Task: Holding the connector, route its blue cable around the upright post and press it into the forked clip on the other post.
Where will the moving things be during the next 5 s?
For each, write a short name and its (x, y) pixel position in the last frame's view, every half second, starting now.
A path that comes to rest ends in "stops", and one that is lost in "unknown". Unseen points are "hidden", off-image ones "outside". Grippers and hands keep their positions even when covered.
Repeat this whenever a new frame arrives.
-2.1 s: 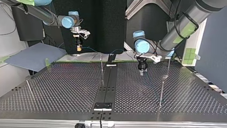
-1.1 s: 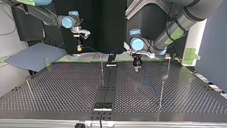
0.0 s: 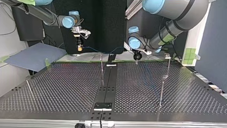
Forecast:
blue cable: (134, 60) (134, 60) (134, 60) (134, 60) (134, 60) (134, 60) (136, 59) stops
small cable connector: (81, 48) (81, 48) (81, 48) (81, 48) (81, 48) (81, 48) (83, 48) (85, 48) stops
robot's left gripper: (138, 62) (135, 58) (132, 54) (128, 53) (122, 50) (115, 52) (114, 53) (110, 51) (110, 52) (108, 53) (110, 55)
robot's right gripper: (81, 48) (81, 48) (81, 48) (81, 48) (81, 48) (81, 48) (83, 48) (85, 48) stops

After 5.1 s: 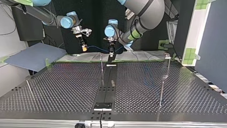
blue cable: (138, 59) (137, 59) (136, 59) (134, 59) (133, 60) (132, 61) stops
small cable connector: (86, 48) (85, 48) (83, 48) (81, 50) (80, 51) (78, 52) (77, 53) stops
robot's left gripper: (111, 55) (112, 55) (109, 54) (107, 54) (107, 56) (105, 57) (106, 60) (107, 61) (108, 60) (109, 58) (107, 55)
robot's right gripper: (85, 48) (85, 48) (83, 48) (80, 49) (79, 51) (79, 52) (77, 54) stops

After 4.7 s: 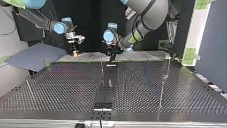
robot's left gripper: (108, 58) (106, 53) (102, 50) (101, 50) (101, 50) (101, 50) (102, 49) (100, 47) (104, 42) (107, 38) (111, 34)

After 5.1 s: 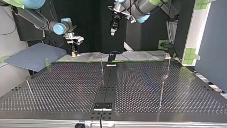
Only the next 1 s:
robot's left gripper: (112, 33) (116, 29) (116, 32)

